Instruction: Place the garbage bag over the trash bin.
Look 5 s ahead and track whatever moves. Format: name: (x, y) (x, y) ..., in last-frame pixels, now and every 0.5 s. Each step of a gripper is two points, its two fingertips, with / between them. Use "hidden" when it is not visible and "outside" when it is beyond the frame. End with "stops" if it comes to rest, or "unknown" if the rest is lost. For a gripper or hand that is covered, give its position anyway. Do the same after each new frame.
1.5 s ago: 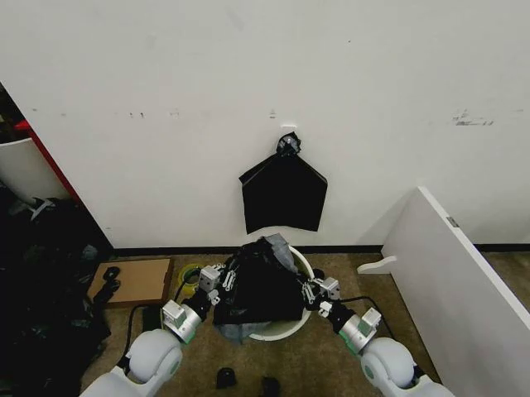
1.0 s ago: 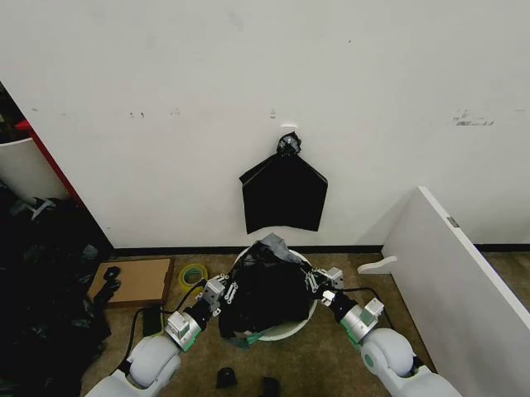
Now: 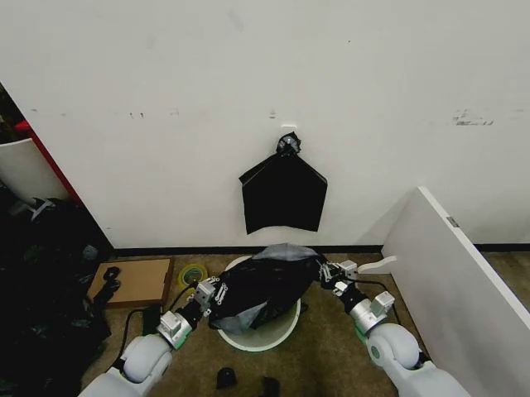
black garbage bag: (264, 286) (266, 273) (267, 259) (267, 248) (270, 251) (274, 258) (274, 258) (272, 254) (269, 250) (262, 241) (261, 236)
white trash bin: (257, 304) (260, 288) (264, 272) (266, 258) (268, 261) (272, 267) (272, 266) (271, 262) (268, 256) (260, 243) (259, 239)
robot's left gripper: (233, 267)/(234, 268) (227, 244)/(228, 245) (232, 227)/(233, 228) (226, 222)/(227, 222) (231, 229)/(232, 229) (235, 232)/(236, 233) (238, 235)/(239, 235) (238, 233)/(239, 234) (228, 222)/(229, 222) (221, 215)/(222, 215) (218, 213)/(219, 213)
robot's right gripper: (316, 251)/(315, 251) (316, 259)/(315, 259) (310, 268)/(305, 272) (323, 270)/(310, 292) (304, 254)/(282, 284) (275, 264)/(259, 300) (270, 269)/(261, 288) (270, 284)/(270, 284) (269, 306)/(269, 306) (281, 311)/(281, 311) (276, 306)/(275, 307)

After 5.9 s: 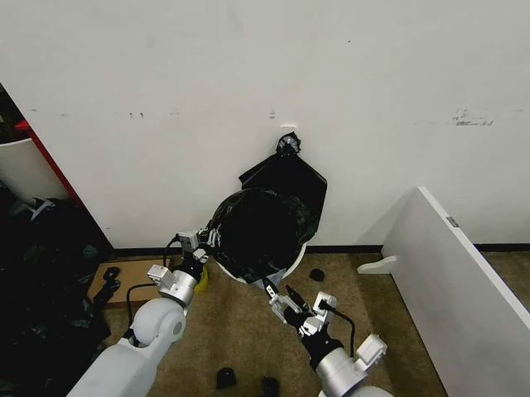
black garbage bag: (262, 237) (263, 236) (263, 235) (259, 234) (266, 235) (270, 238) (265, 246) (271, 252) (279, 259) (283, 265) (285, 268)
white trash bin: (260, 240) (261, 239) (262, 238) (259, 233) (266, 237) (270, 241) (266, 248) (272, 254) (279, 262) (283, 267) (285, 270)
robot's left gripper: (219, 213)/(220, 214) (220, 213)/(221, 213) (219, 213)/(221, 213) (215, 208)/(216, 208) (217, 207)/(218, 207) (226, 212)/(227, 212) (223, 218)/(224, 218) (232, 226)/(233, 226) (240, 231)/(241, 231) (244, 235)/(245, 235) (248, 240)/(249, 240)
robot's right gripper: (286, 285)/(266, 277) (279, 283)/(263, 274) (273, 277)/(268, 275) (267, 291)/(267, 291) (273, 302)/(273, 302) (295, 288)/(294, 288) (311, 294)/(301, 309) (299, 253)/(279, 255) (288, 252)/(284, 252) (291, 243)/(290, 243) (293, 240)/(293, 240)

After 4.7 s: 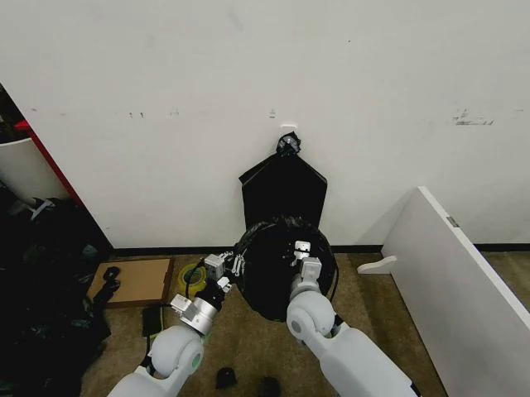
black garbage bag: (285, 267) (285, 269) (285, 270) (284, 272) (282, 272) (287, 277) (283, 276) (279, 276) (276, 275) (277, 276) (280, 278)
white trash bin: (285, 270) (285, 271) (285, 272) (284, 274) (282, 275) (287, 279) (283, 278) (279, 278) (276, 277) (277, 278) (280, 280)
robot's left gripper: (246, 237)/(247, 238) (247, 240)/(248, 240) (246, 239)/(247, 240) (245, 242)/(246, 242) (244, 244)/(245, 245) (244, 244)/(246, 244) (241, 247)/(242, 247) (239, 245)/(241, 246) (240, 245)/(242, 245) (241, 243)/(242, 244) (246, 246)/(247, 247)
robot's right gripper: (292, 243)/(291, 243) (301, 239)/(301, 239) (294, 240)/(294, 240) (283, 234)/(283, 234) (287, 231)/(287, 231) (306, 247)/(306, 247) (294, 249)/(294, 249) (292, 264)/(292, 264) (270, 258)/(270, 259) (270, 268)/(269, 268) (271, 263)/(268, 264)

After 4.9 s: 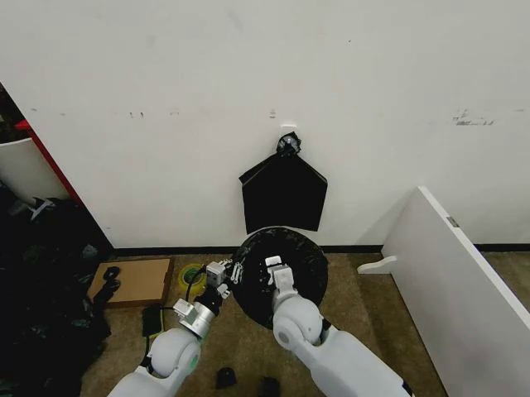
black garbage bag: (280, 278) (282, 280) (282, 280) (272, 270) (266, 264) (270, 262) (273, 253) (274, 252) (275, 247) (276, 248) (275, 253)
white trash bin: (280, 280) (282, 282) (282, 282) (272, 272) (267, 265) (273, 264) (276, 258) (278, 258) (280, 252) (280, 252) (279, 257)
robot's left gripper: (245, 246)/(246, 247) (249, 246)/(250, 247) (248, 247)/(250, 248) (236, 239)/(238, 239) (228, 239)/(229, 240) (231, 249)/(232, 249) (233, 242)/(234, 242) (235, 241)/(235, 241) (238, 240)/(239, 240) (233, 244)/(234, 243) (232, 246)/(233, 245)
robot's right gripper: (271, 265)/(264, 266) (278, 262)/(278, 262) (290, 264)/(290, 264) (273, 267)/(261, 270) (267, 238)/(238, 264) (320, 243)/(281, 260) (331, 289)/(296, 291) (340, 290)/(306, 291) (325, 278)/(295, 284) (319, 278)/(290, 295) (319, 295)/(294, 320)

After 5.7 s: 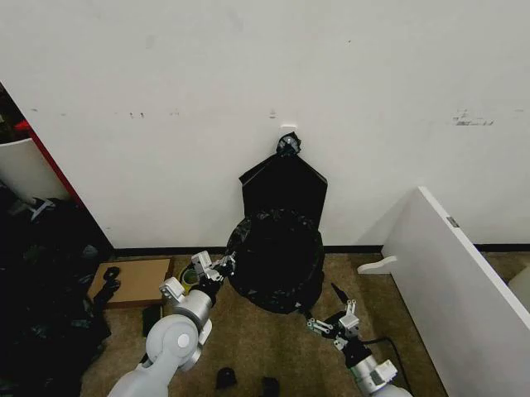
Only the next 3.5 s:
black garbage bag: (275, 261) (277, 261) (275, 265) (269, 293) (266, 307) (265, 310) stops
white trash bin: (277, 265) (278, 266) (276, 270) (270, 299) (267, 313) (265, 315) stops
robot's left gripper: (236, 246)/(236, 246) (238, 245)/(239, 244) (236, 248)/(237, 248) (232, 277)/(233, 276) (232, 290)/(233, 289) (221, 289)/(234, 285) (206, 266)/(236, 264) (170, 239)/(207, 239)
robot's right gripper: (331, 285)/(304, 299) (324, 286)/(300, 302) (326, 291)/(315, 321) (339, 261)/(313, 283) (345, 255)/(312, 272) (352, 255)/(318, 269) (359, 253)/(325, 264) (399, 237)/(360, 241)

